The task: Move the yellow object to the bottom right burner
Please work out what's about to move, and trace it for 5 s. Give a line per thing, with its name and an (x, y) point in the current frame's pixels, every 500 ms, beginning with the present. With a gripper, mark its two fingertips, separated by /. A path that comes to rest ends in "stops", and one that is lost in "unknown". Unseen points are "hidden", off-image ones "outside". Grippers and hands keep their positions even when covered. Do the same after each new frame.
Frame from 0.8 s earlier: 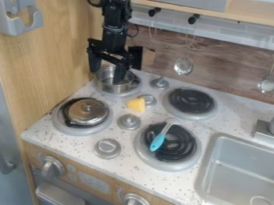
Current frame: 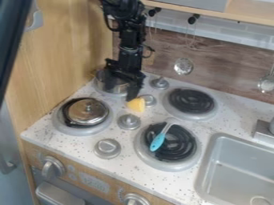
yellow toy corn piece: (136, 105) (136, 105) (136, 105) (136, 105) (137, 106) (136, 105) (147, 100) (174, 92) (184, 94) (186, 96) (188, 98)
black robot gripper: (108, 89)/(129, 101) (117, 95)/(137, 106) (124, 100)/(143, 110) (124, 103)/(143, 112) (124, 107)/(143, 116) (125, 107)/(142, 116) (137, 103)/(153, 113) (165, 96)/(179, 107) (175, 100)/(189, 110) (176, 102)/(190, 111) (176, 103)/(191, 111)

